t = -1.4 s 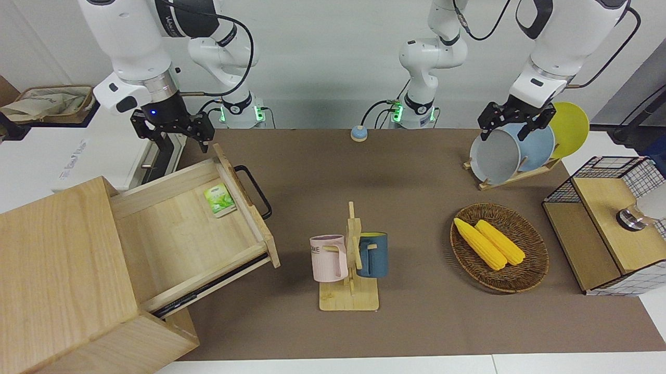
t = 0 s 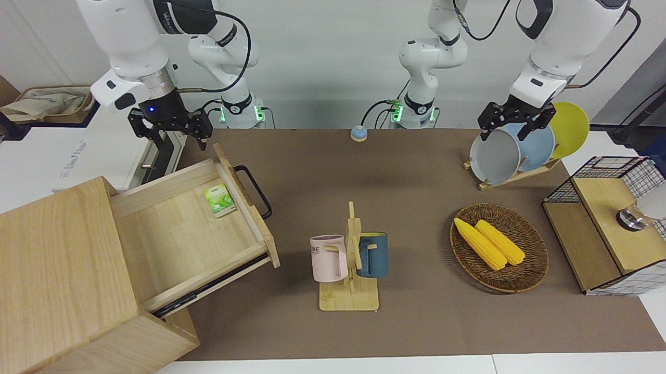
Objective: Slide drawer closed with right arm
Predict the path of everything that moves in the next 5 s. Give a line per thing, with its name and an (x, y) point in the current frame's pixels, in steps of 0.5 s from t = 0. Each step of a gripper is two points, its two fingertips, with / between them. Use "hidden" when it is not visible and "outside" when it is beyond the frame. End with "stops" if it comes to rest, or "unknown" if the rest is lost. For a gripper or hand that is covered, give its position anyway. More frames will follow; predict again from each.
wooden drawer with black handle: (189, 232) (189, 232) (189, 232) (189, 232) (189, 232) (189, 232) (189, 232) (175, 239) (154, 250) (133, 260) (108, 273)
small green packet: (220, 199) (220, 199) (220, 199) (220, 199) (220, 199) (220, 199) (220, 199) (204, 207) (181, 217) (160, 226) (135, 238)
left gripper: (159, 146)/(204, 150) (181, 143)/(224, 144) (280, 131)/(310, 136) (296, 140)/(309, 143) (298, 161)/(301, 165) (288, 179)/(287, 183) (272, 199)/(270, 204) (254, 207)/(251, 213) (234, 214)/(230, 219) (214, 220)/(211, 224) (191, 225)/(188, 229)

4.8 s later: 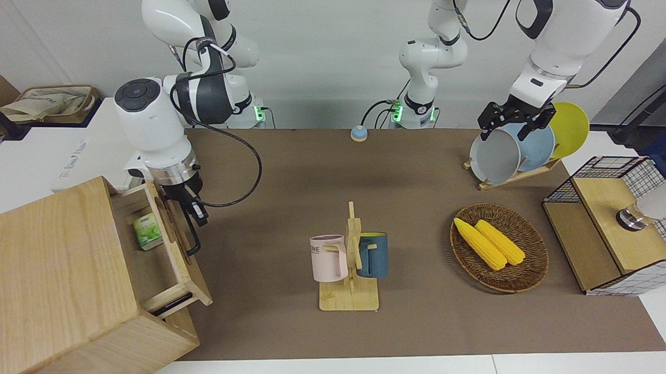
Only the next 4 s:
wooden drawer with black handle: (121, 266) (92, 281) (83, 286) stops
small green packet: (148, 232) (122, 244) hidden hidden hidden hidden hidden hidden hidden
left gripper: (203, 222)/(200, 226) (177, 228)/(174, 232) (170, 230)/(167, 234) (177, 229)/(173, 233) (199, 216)/(197, 220) (222, 191)/(228, 195) (210, 179)/(230, 182) (198, 166)/(231, 169) (190, 159)/(232, 161)

